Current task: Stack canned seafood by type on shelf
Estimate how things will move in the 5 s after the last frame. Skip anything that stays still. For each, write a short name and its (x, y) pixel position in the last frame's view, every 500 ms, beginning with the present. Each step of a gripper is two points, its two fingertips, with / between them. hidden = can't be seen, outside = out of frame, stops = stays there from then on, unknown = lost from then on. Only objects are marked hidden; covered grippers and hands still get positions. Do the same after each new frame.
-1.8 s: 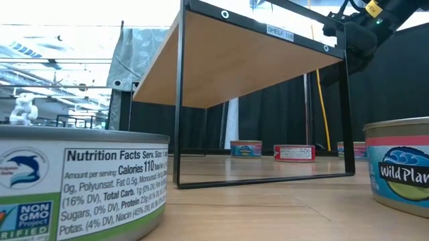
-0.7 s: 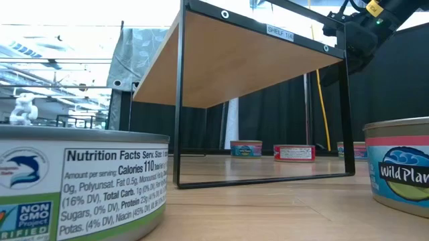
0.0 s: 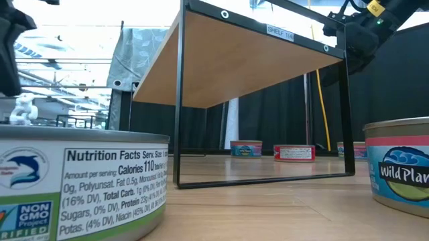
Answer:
robot's left gripper: (15, 98)/(14, 98) outside outside outside outside outside outside outside outside outside outside
robot's right gripper: (322, 85)/(323, 86) (325, 87)/(325, 88) (325, 87)/(325, 88) (325, 87)/(325, 88) (325, 87)/(325, 88) (325, 87)/(325, 88) (325, 87)/(325, 88) (325, 87)/(325, 88) (309, 75)/(310, 76) (301, 70)/(302, 71) (301, 70)/(302, 71)

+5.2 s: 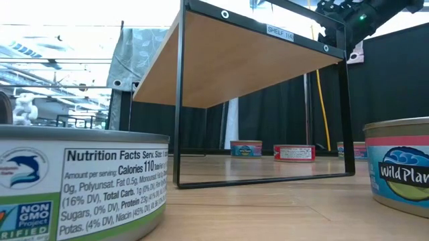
robot's left gripper: outside (14, 77)/outside (27, 90)/outside (2, 107)/outside outside outside outside outside outside outside outside
robot's right gripper: (301, 70)/(302, 71) (302, 71)/(304, 72) (305, 74)/(306, 75) (305, 74)/(306, 75) (305, 74)/(306, 75) (305, 74)/(306, 75) (305, 74)/(306, 75) (306, 75)/(307, 76) (306, 75)/(307, 77) (304, 73)/(305, 74) (285, 42)/(286, 45)

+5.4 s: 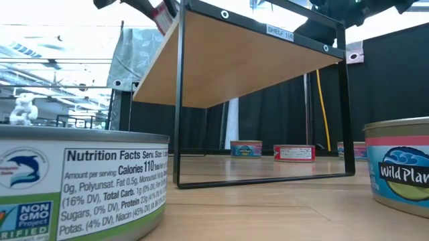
red-labeled seafood can: (166, 19) hidden hidden hidden (162, 52) (160, 52) hidden hidden hidden hidden hidden
robot's left gripper: (166, 26)/(177, 19) (190, 47)/(202, 39) (189, 55)/(202, 47) (174, 61)/(190, 54) (161, 64)/(180, 60) (168, 63)/(179, 60) (208, 65)/(220, 60) (198, 69)/(211, 63) (188, 70)/(215, 59) (170, 63)/(198, 55) (154, 27)/(181, 10)
robot's right gripper: (284, 44)/(285, 47) (263, 45)/(262, 49) (265, 37)/(263, 41) (267, 37)/(264, 41) (267, 37)/(264, 41) (266, 34)/(262, 41) (266, 32)/(261, 40) (266, 33)/(262, 40) (257, 35)/(253, 42) (242, 63)/(240, 67) (232, 74)/(231, 77)

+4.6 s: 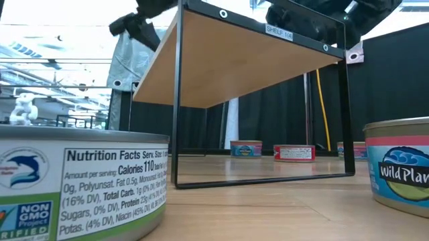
robot's left gripper: (169, 58)/(196, 48) (150, 27)/(177, 11) (126, 31)/(152, 23) (89, 47)/(110, 46) (76, 60)/(87, 64) (55, 36)/(53, 19) (68, 39)/(67, 29) (63, 43)/(61, 31) outside outside outside
robot's right gripper: (241, 65)/(240, 69) (229, 74)/(229, 78) (216, 66)/(216, 70) (249, 42)/(247, 48) (322, 53)/(319, 61) (331, 95)/(330, 96) (320, 106)/(323, 107) (311, 106)/(314, 107) (315, 119)/(318, 119) (308, 114)/(311, 114) (307, 113)/(310, 114)

